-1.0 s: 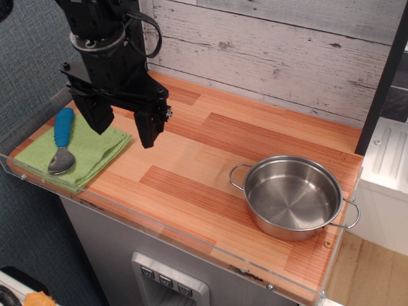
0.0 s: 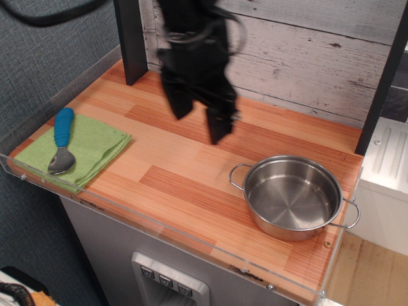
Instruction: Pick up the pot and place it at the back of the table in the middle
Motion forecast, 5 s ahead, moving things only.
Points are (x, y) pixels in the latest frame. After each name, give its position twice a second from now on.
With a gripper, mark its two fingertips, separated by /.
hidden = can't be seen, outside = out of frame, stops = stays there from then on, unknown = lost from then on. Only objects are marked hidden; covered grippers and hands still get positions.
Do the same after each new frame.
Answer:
silver two-handled pot: (293, 198) (293, 198) (293, 198) (295, 194) (298, 188) (263, 167) (227, 131) (211, 124) (207, 119) (212, 119) (212, 119)
black robot gripper: (179, 119)/(214, 144) (233, 139)/(261, 167) (251, 153)/(277, 180) (255, 164)/(274, 183) (260, 175)/(266, 180) (222, 166)/(230, 168) (183, 147)/(194, 145) (172, 143)/(183, 140) (171, 140)/(182, 136) (172, 138)/(188, 134) (154, 130)/(193, 122)

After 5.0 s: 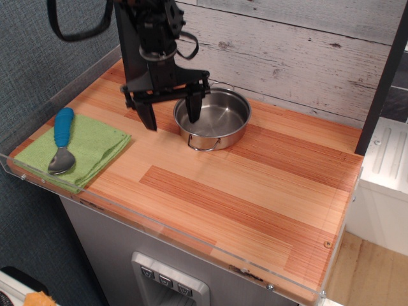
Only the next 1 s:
black robot gripper: (154, 130)/(193, 122) (170, 103)/(215, 111) (182, 137)/(230, 153)

